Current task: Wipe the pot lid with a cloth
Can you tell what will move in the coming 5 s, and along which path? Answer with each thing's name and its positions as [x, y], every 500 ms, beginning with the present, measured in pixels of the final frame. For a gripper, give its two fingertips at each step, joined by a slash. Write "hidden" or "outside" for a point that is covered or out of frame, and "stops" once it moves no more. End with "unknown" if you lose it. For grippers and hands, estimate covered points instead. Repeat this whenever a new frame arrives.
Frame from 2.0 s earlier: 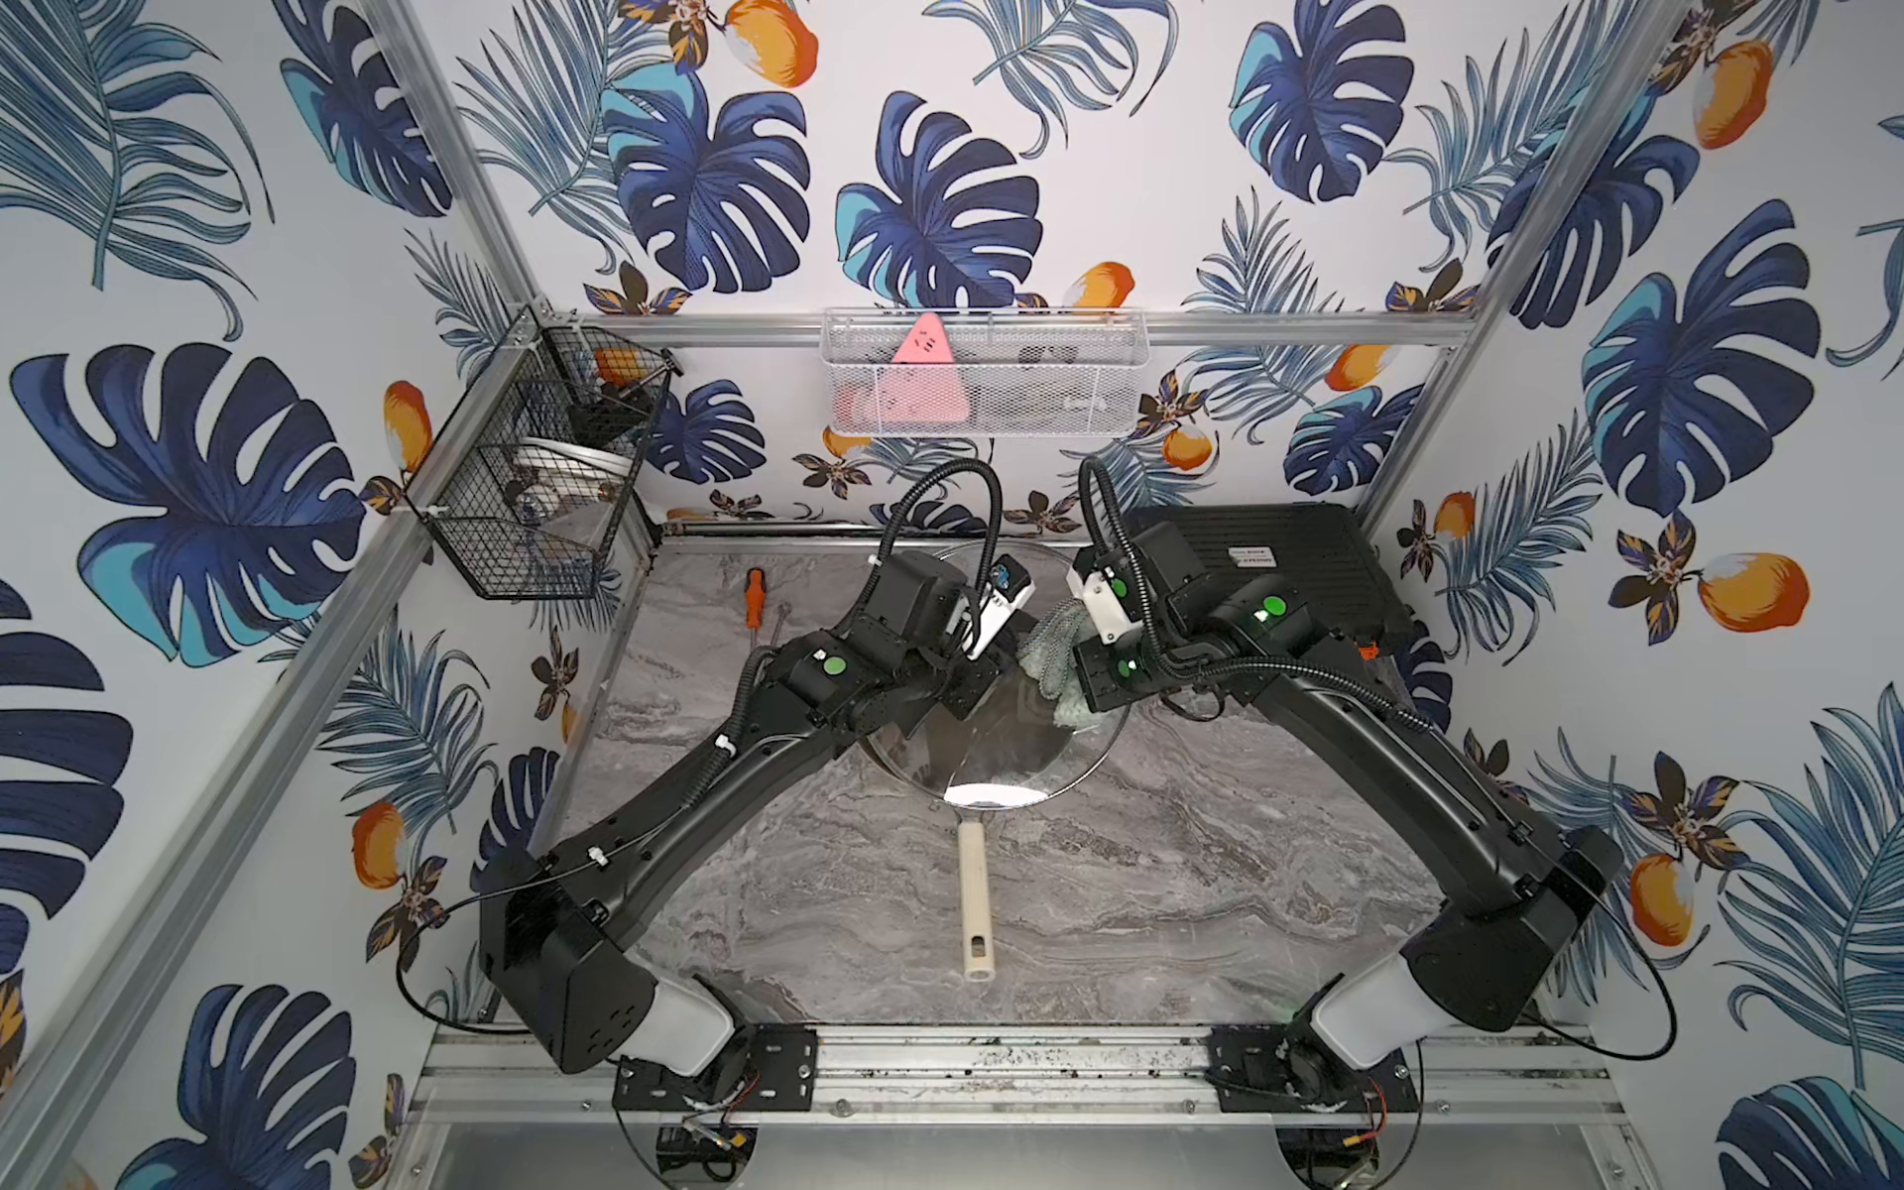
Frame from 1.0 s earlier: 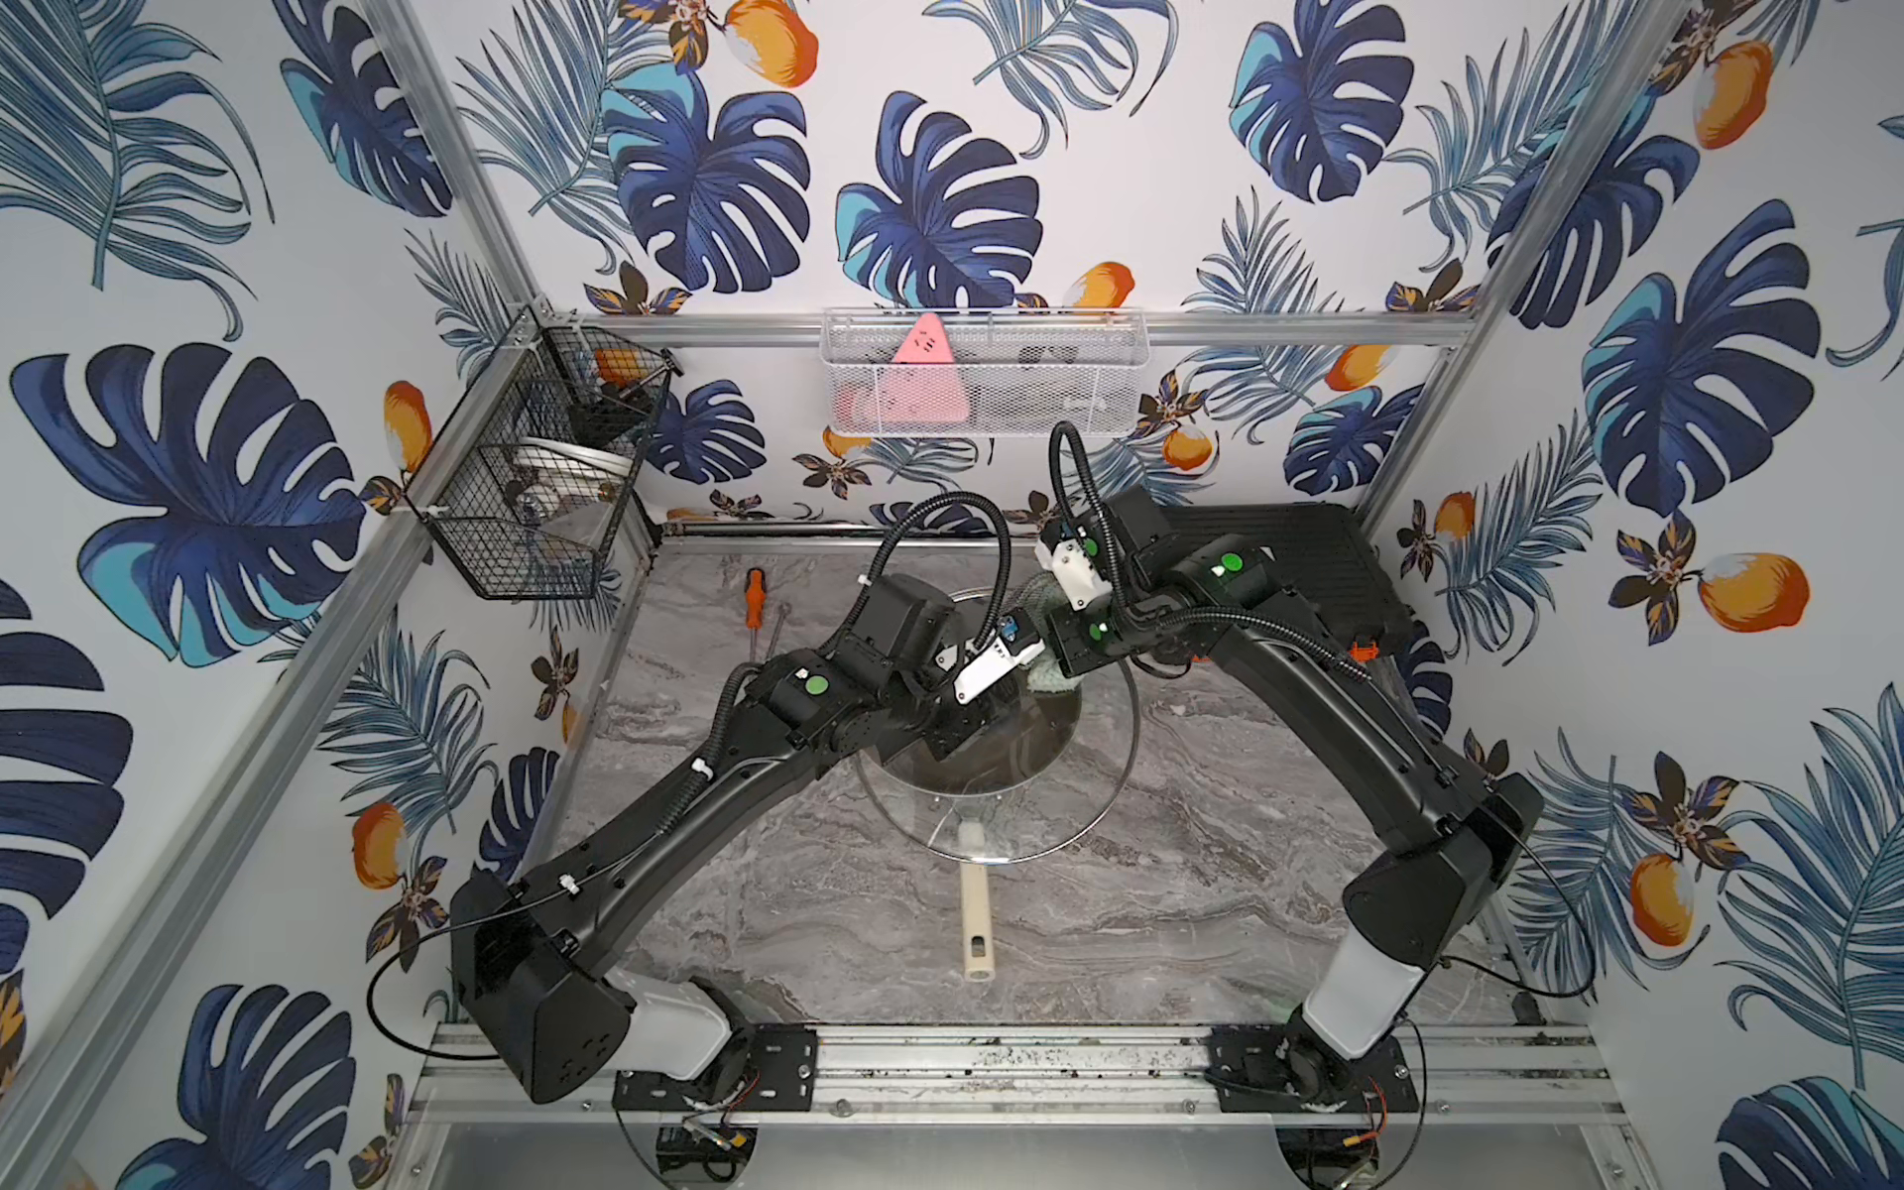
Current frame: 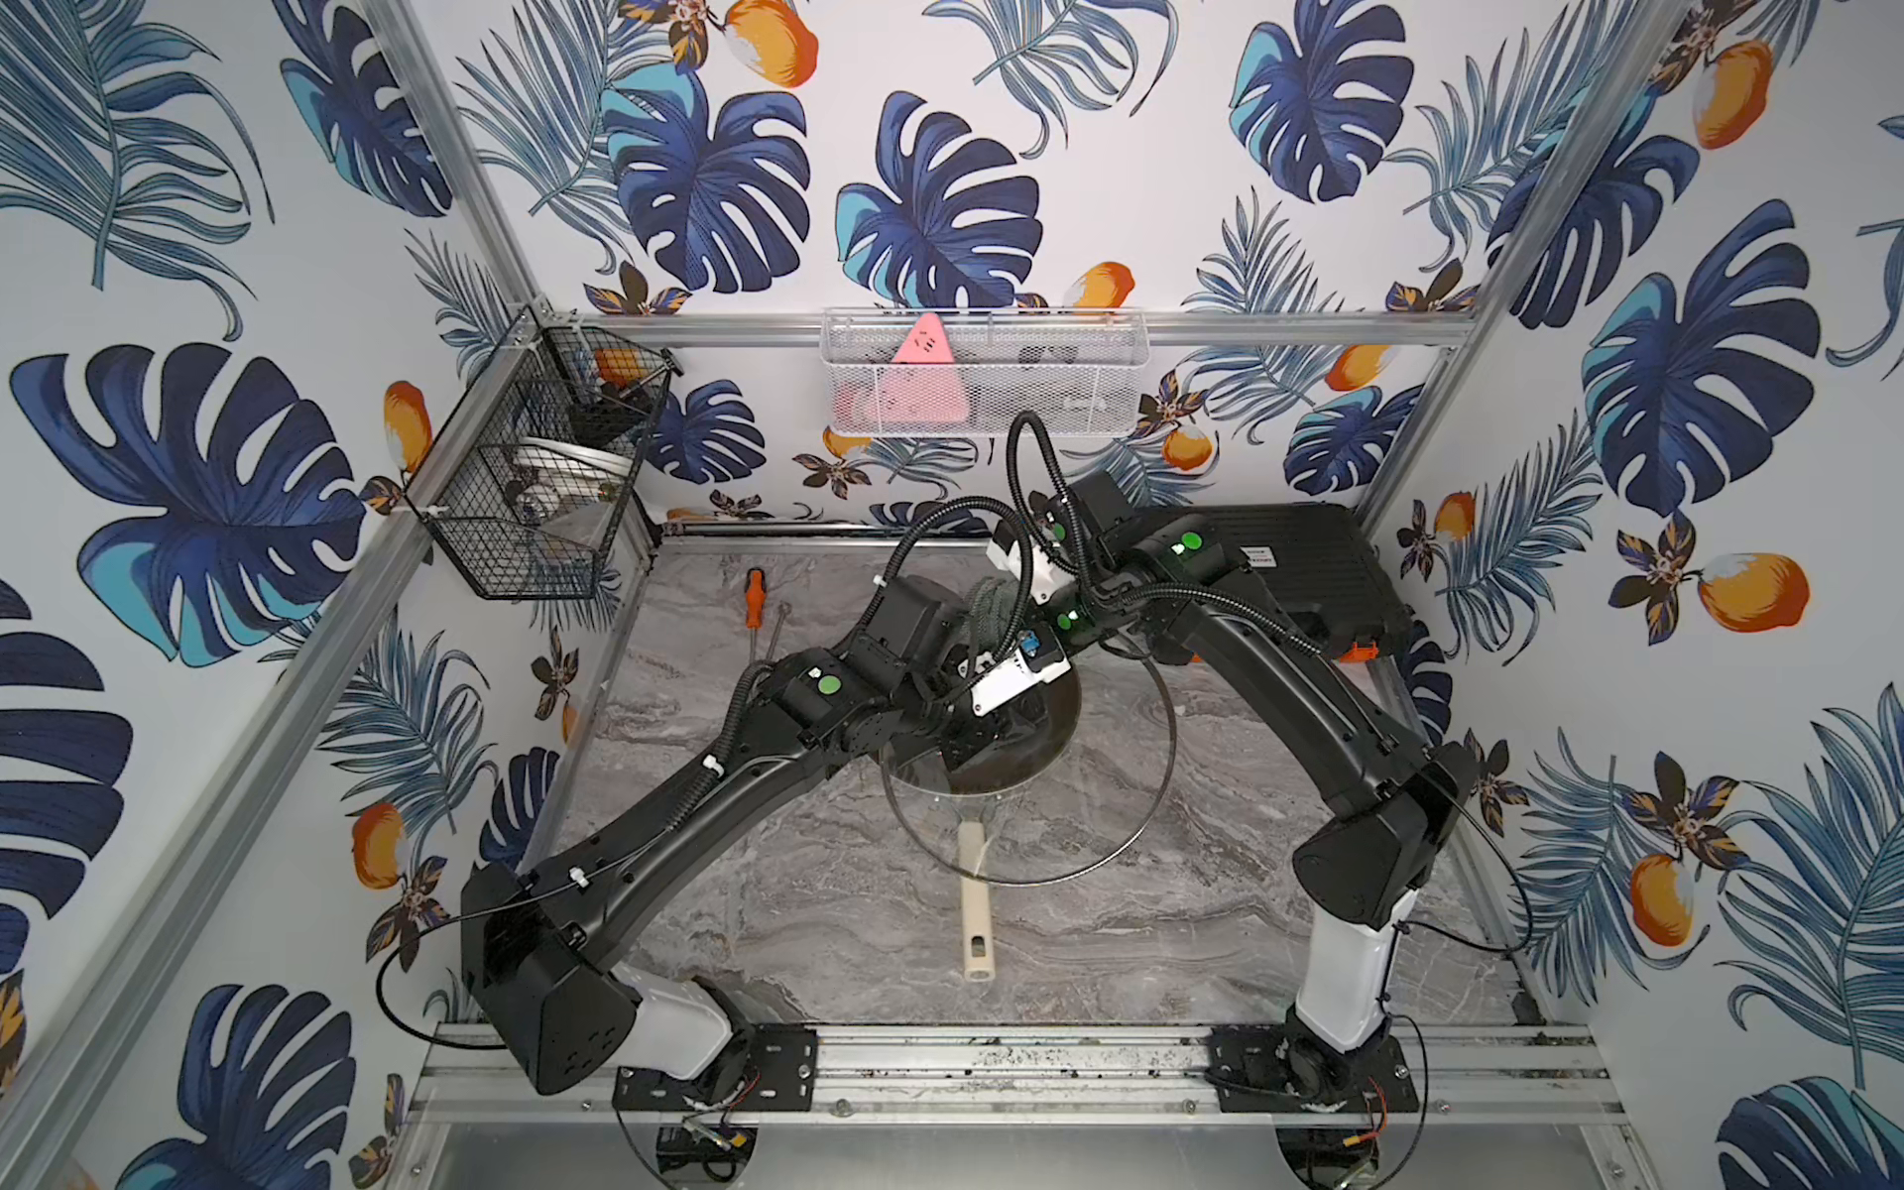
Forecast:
robot's right gripper: [1009, 650]/[1014, 648] [998, 658]/[1003, 656] [1045, 638]/[1050, 636] [1061, 639]/[1066, 637] [1024, 655]/[1029, 653] [983, 672]/[987, 669] [964, 680]/[967, 677] [964, 690]/[967, 688] [983, 672]/[986, 670] [1012, 643]/[1016, 640] [1057, 636]/[1063, 634]

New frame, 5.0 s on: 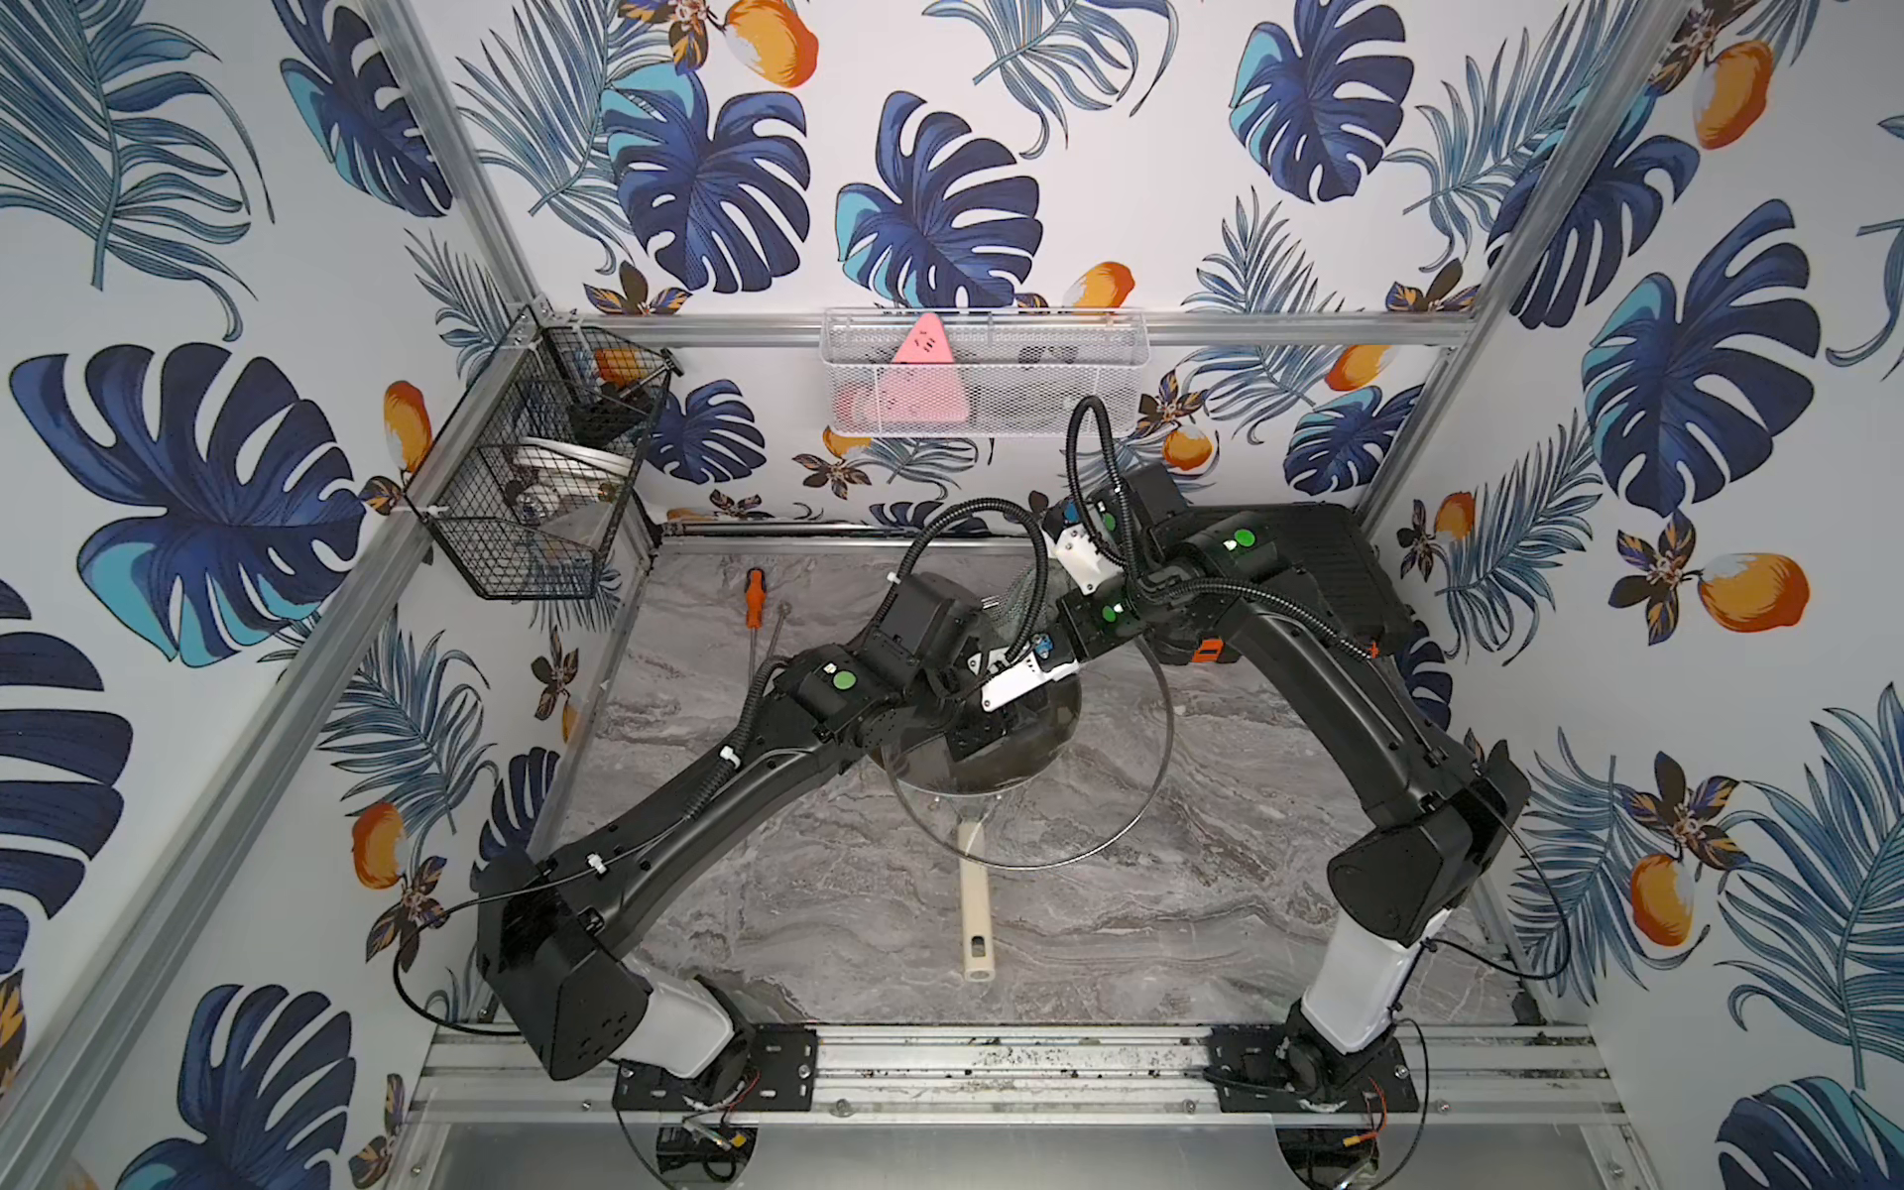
glass pot lid: [1029, 726] [1011, 711] [1003, 696] [999, 694] [1004, 696] [1016, 669] [995, 652] [983, 663] [974, 683] stops
pale green cloth: [1035, 625] [1071, 657] [1080, 690] [1070, 665] [1068, 624] [1120, 618] [1173, 691] [1186, 739] [1184, 765] stops
robot's left gripper: [1020, 688]/[1031, 715] [1006, 678]/[1018, 705] [1003, 661]/[1015, 687] [1002, 662]/[1015, 688] [1000, 667]/[1013, 692] [1011, 636]/[1028, 658] [986, 612]/[1008, 627] [973, 627]/[997, 637] [959, 651]/[983, 659] stops
robot's right gripper: [1057, 636]/[1063, 634] [1084, 668]/[1089, 666] [1098, 711]/[1104, 708] [1081, 677]/[1086, 675] [1071, 632]/[1076, 631] [1147, 630]/[1153, 629] [1193, 704]/[1199, 704] [1197, 753]/[1203, 754] [1192, 782]/[1198, 783] [1188, 785]/[1201, 787] [1158, 781]/[1230, 791]

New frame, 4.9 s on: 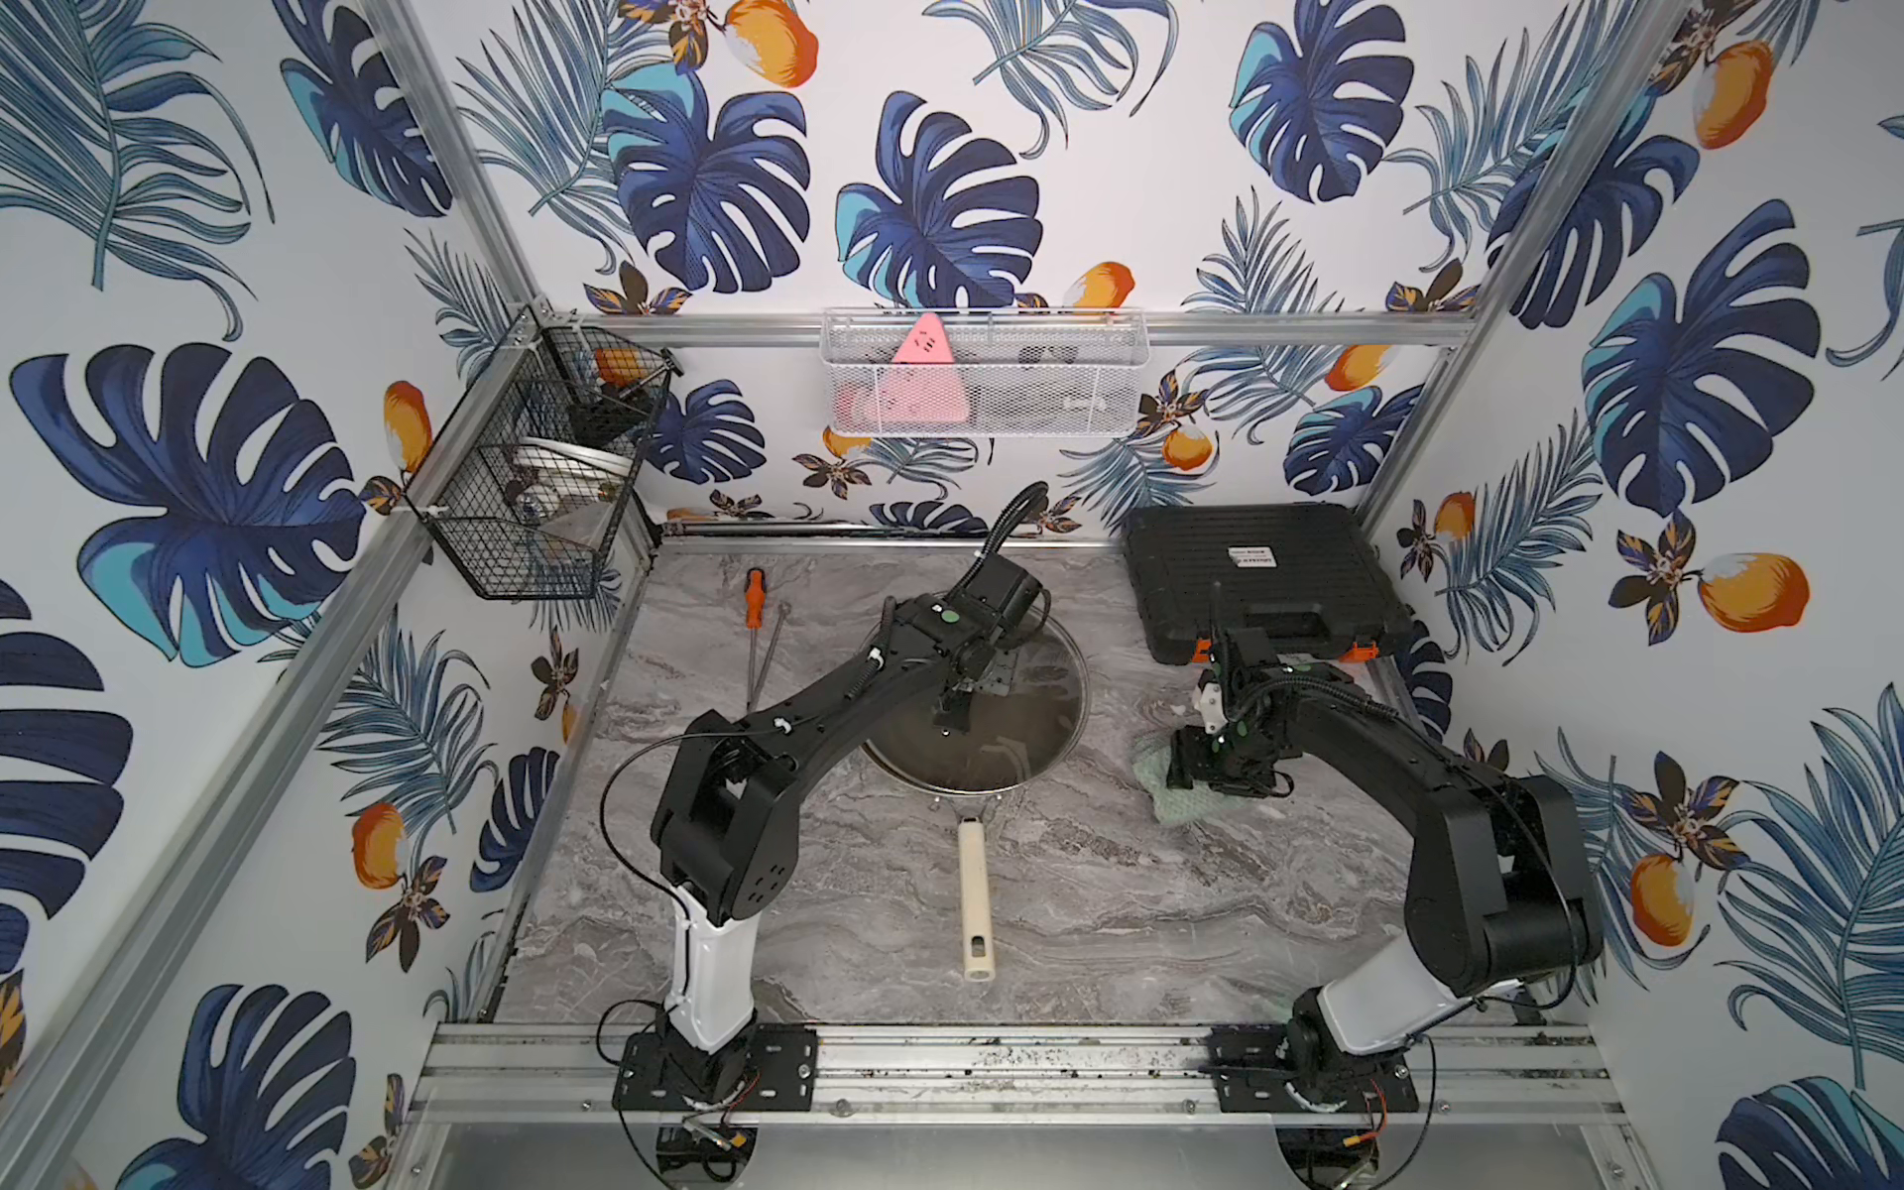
robot's left gripper: [961, 658]/[985, 664] [956, 665]/[980, 670] [954, 662]/[979, 666] [950, 660]/[974, 663] [950, 660]/[974, 663] [952, 659]/[976, 662] [950, 661]/[977, 665] [948, 654]/[982, 660] [916, 629]/[992, 641] [797, 653]/[874, 654] [798, 654]/[873, 652]
robot's right gripper: [1169, 783]/[1219, 790] [1161, 777]/[1234, 785] [1161, 774]/[1234, 782] [1160, 772]/[1234, 781] [1160, 773]/[1233, 782] [1159, 774]/[1232, 783] [1159, 774]/[1231, 783] [1158, 774]/[1231, 782] [1159, 769]/[1232, 778] [1164, 762]/[1238, 770] [1191, 737]/[1271, 745]

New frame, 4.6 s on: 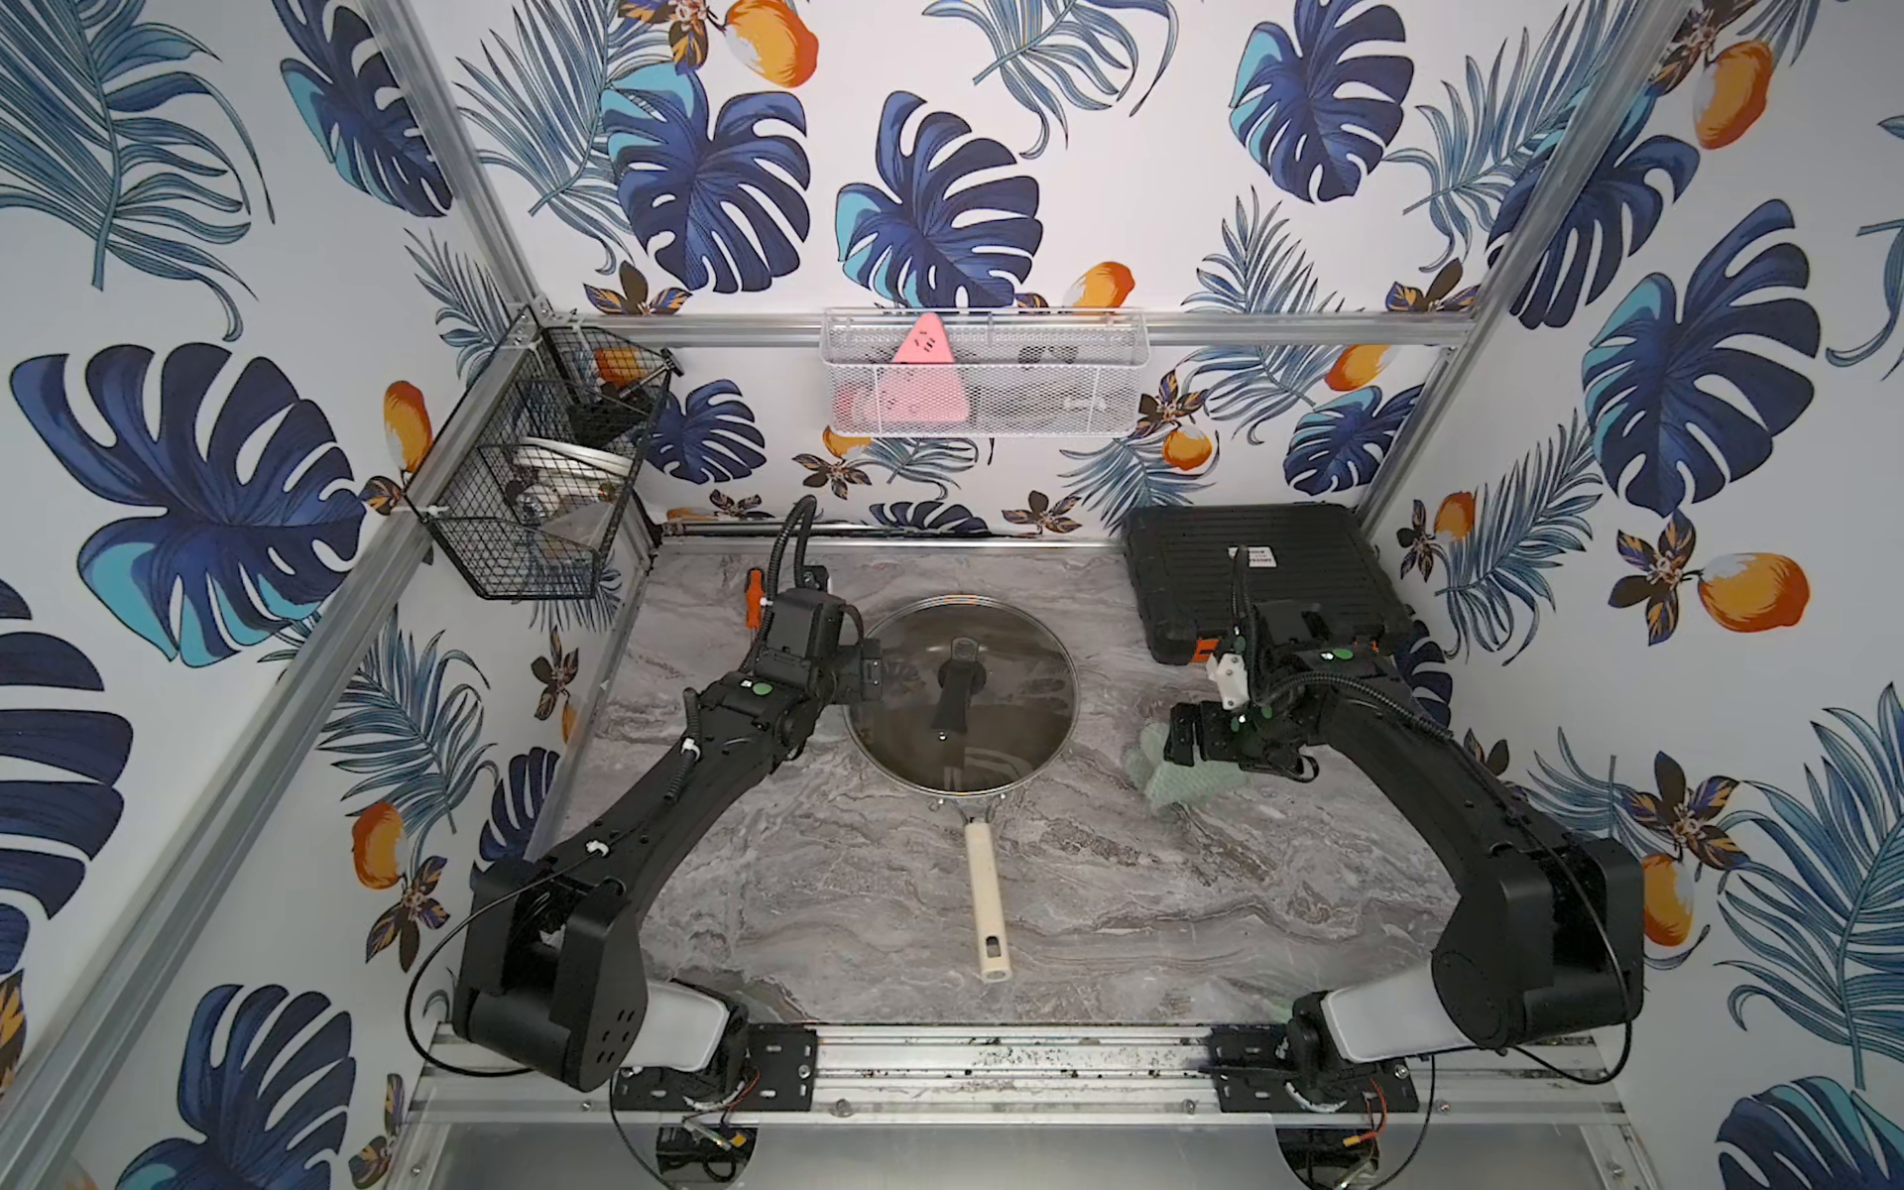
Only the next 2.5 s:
pale green cloth: [1187, 768] [1187, 770] [1187, 772] [1187, 776] [1187, 740] [1187, 702]
robot's left gripper: [792, 657]/[868, 657] [796, 658]/[871, 655] [755, 688]/[829, 688] [758, 730]/[828, 734] [762, 719]/[833, 725] [763, 712]/[833, 718]
robot's right gripper: [1167, 755]/[1243, 764] [1186, 741]/[1265, 750] [1183, 754]/[1259, 759] [1206, 756]/[1275, 767] [1206, 733]/[1275, 738] [1220, 699]/[1289, 713]

